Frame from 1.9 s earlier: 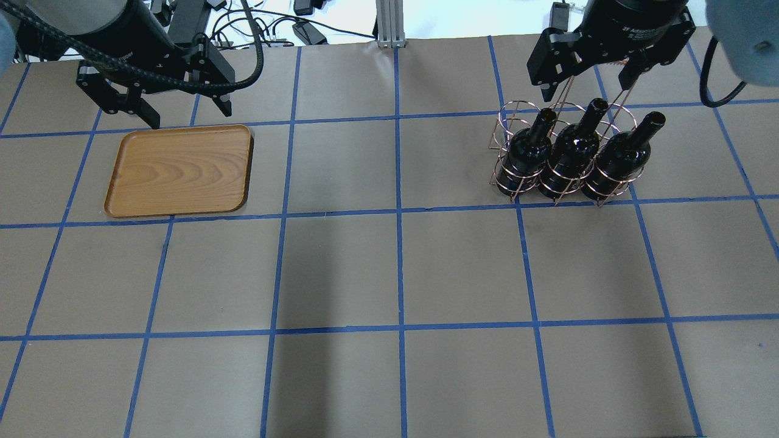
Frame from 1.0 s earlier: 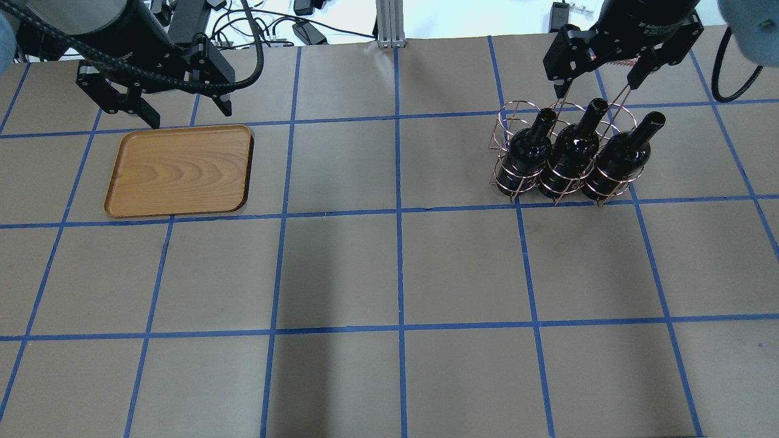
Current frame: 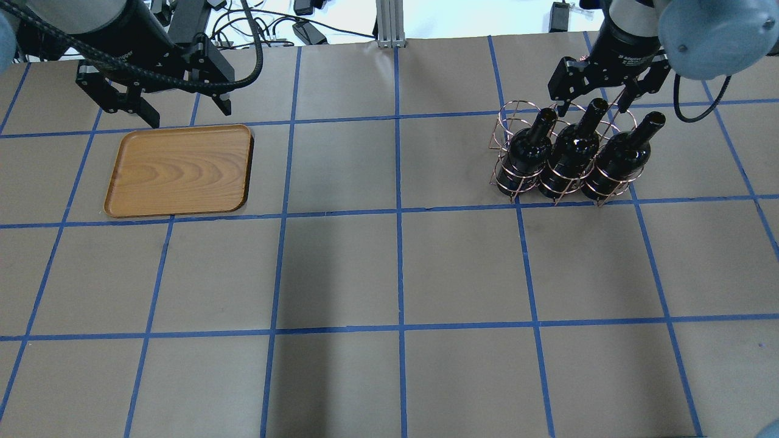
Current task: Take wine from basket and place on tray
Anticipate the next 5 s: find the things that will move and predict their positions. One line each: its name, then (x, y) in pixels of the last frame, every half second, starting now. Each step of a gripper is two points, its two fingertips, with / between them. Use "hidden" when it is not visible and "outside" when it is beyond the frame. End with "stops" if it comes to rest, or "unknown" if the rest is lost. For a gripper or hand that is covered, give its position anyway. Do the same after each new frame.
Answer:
dark wine bottle: (571, 155) (571, 155) (571, 155) (571, 155) (571, 154) (571, 148) (567, 144) (560, 144) (505, 156) (420, 180) (374, 202)
robot's right gripper: (565, 109)/(621, 106) (568, 117)/(617, 113) (583, 120)/(616, 116) (586, 119)/(609, 116) (587, 112)/(607, 110) (579, 107)/(598, 105) (598, 76)/(619, 73) (634, 67)/(660, 65) (520, 98)/(546, 101) (395, 132)/(416, 137) (366, 160)/(385, 164)

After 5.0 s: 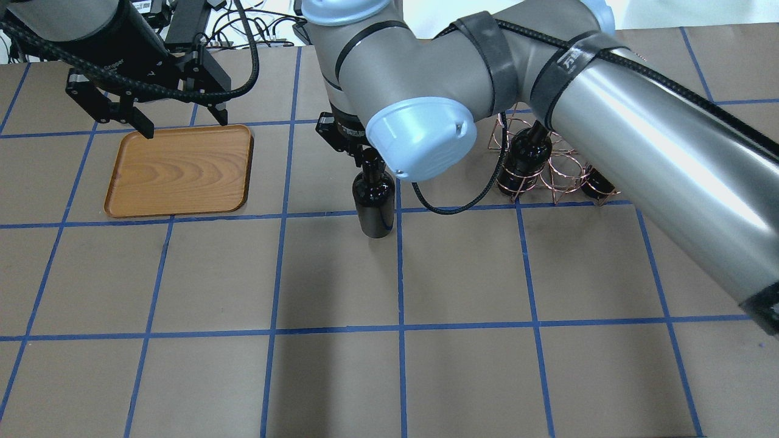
dark wine bottle: (374, 202) (371, 211) (371, 218) (371, 218) (371, 218) (371, 218) (371, 218) (371, 218) (371, 218) (364, 210) (357, 202)
robot's left gripper: (154, 132)/(222, 120) (153, 132)/(221, 119) (153, 131)/(221, 118) (157, 131)/(225, 117) (211, 132)/(276, 115) (299, 160)/(360, 150) (332, 177)/(389, 171) (342, 197)/(389, 194) (352, 199)/(379, 198) (355, 192)/(379, 191) (359, 183)/(378, 182)
robot's right gripper: (366, 160)/(385, 164) (363, 174)/(382, 178) (362, 179)/(387, 184) (349, 163)/(402, 174) (441, 115)/(505, 117) (512, 112)/(582, 103) (516, 125)/(584, 115) stops

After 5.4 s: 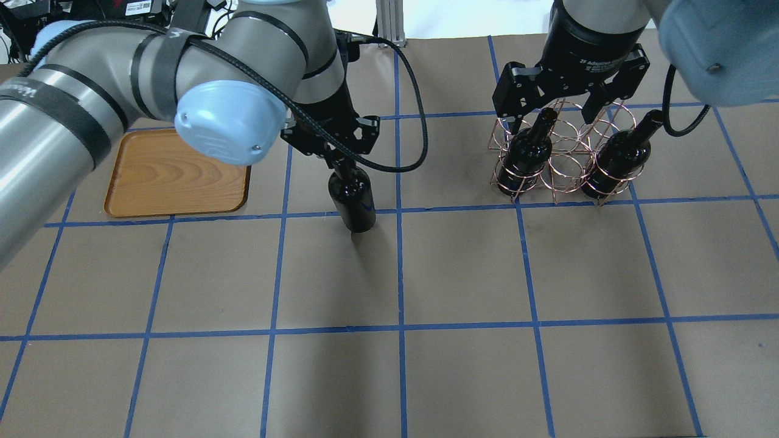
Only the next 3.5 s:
dark wine bottle: (351, 195) (251, 153) (176, 142) (153, 140) (156, 141) stops
robot's left gripper: (335, 164)/(354, 164) (225, 113)/(244, 113) (117, 105)/(136, 105) (106, 109)/(124, 109) (102, 109)/(129, 110) (65, 98)/(121, 99) (107, 109)/(173, 103) (191, 128)/(260, 122)
robot's right gripper: (514, 128)/(582, 118) (515, 128)/(584, 118) (516, 127)/(584, 118) (518, 127)/(587, 116) (521, 125)/(591, 114) (525, 124)/(595, 113) stops

